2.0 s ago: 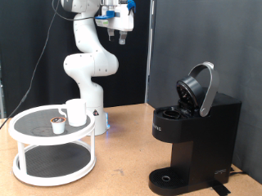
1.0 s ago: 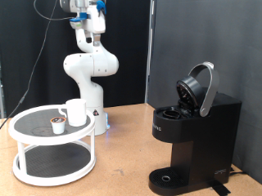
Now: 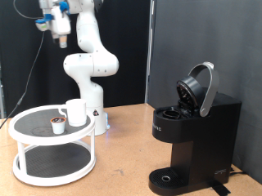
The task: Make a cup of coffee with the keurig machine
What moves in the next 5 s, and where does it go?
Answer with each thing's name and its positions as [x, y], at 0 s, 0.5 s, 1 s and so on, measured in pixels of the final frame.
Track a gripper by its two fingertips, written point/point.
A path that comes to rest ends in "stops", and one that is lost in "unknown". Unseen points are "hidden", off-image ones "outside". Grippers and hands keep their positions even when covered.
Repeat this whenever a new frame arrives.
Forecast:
white coffee pod with orange rim: [58, 125] [58, 125] [58, 125] [58, 125] [58, 125] [58, 125] [58, 125] [58, 126] [58, 126] [57, 117] [58, 105]
gripper: [57, 44]/[62, 47] [46, 45]/[50, 49] [49, 63]/[52, 66] [54, 87]/[58, 92] [56, 105]/[60, 111] [57, 114]/[61, 121] [57, 118]/[60, 126] [57, 120]/[60, 126] [57, 121]/[59, 125] [54, 110]/[56, 115] [54, 103]/[56, 106]

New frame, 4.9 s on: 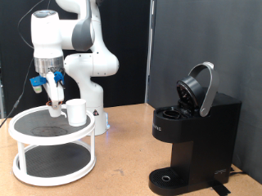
white coffee pod with orange rim: [55, 109] [72, 89] [86, 78] [111, 73] [129, 71] [145, 68] [158, 67] [163, 73] [165, 85] [167, 97] [168, 105]
gripper: [53, 103]/[55, 107] [69, 86]/[71, 88] [83, 76]/[84, 77] [106, 71]/[108, 73] [119, 69]/[121, 72] [138, 67]/[140, 69] [155, 65]/[158, 66] [157, 68]/[160, 70] [161, 83]/[164, 85] [162, 94]/[166, 96] [163, 102]/[166, 105]

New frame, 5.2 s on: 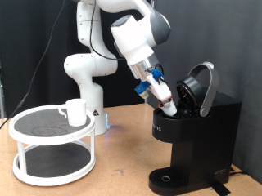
white coffee pod with orange rim: [168, 107] [172, 114] stops
gripper: [164, 103]/[167, 106] [164, 105]/[167, 108] [162, 103]/[168, 109] [157, 90]/[163, 97] [159, 78]/[166, 83] [160, 55]/[167, 58] [166, 48]/[173, 51] [189, 40]/[199, 42] [208, 39]/[219, 40] [223, 43]/[235, 44] [222, 50]/[232, 50]

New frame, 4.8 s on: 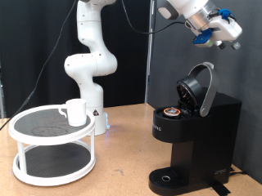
black coffee machine lid with silver handle: [197, 89] [197, 89] [196, 90] [191, 93] [186, 96] [183, 99] [182, 104] [181, 108] stops
gripper: [223, 48]/[236, 48] [216, 58]/[220, 58] [212, 64]/[212, 64] [200, 63]/[200, 63] [181, 71]/[181, 71] [172, 79]/[172, 79] [161, 95]/[161, 95] [157, 112]/[157, 112] [157, 112]/[157, 112] [154, 109]/[154, 109] [152, 103]/[152, 103]

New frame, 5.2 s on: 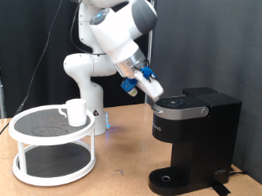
gripper: [155, 99]/[155, 99] [157, 73]/[157, 73] [154, 71]/[154, 71] [134, 71]/[134, 71] [126, 68]/[126, 68] [104, 63]/[104, 63] [96, 60]/[96, 60] [75, 56]/[75, 56] [60, 58]/[60, 58] [56, 67]/[56, 67] [57, 80]/[57, 82]

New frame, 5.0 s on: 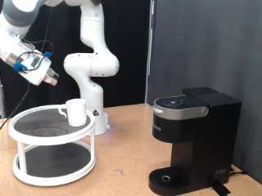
white mug: [75, 112] [75, 112] [75, 112] [75, 112] [75, 112] [75, 112] [76, 107] [77, 96] [89, 99] [109, 108] [122, 109]
gripper: [57, 80]/[57, 82] [58, 92]/[56, 99] [61, 98]/[58, 106] [64, 100]/[62, 109] [65, 102]/[63, 109] [64, 105]/[64, 107] [66, 103]/[66, 103] [66, 90]/[66, 90] [76, 95]/[76, 95] [99, 103]/[99, 103] [110, 104]/[110, 104]

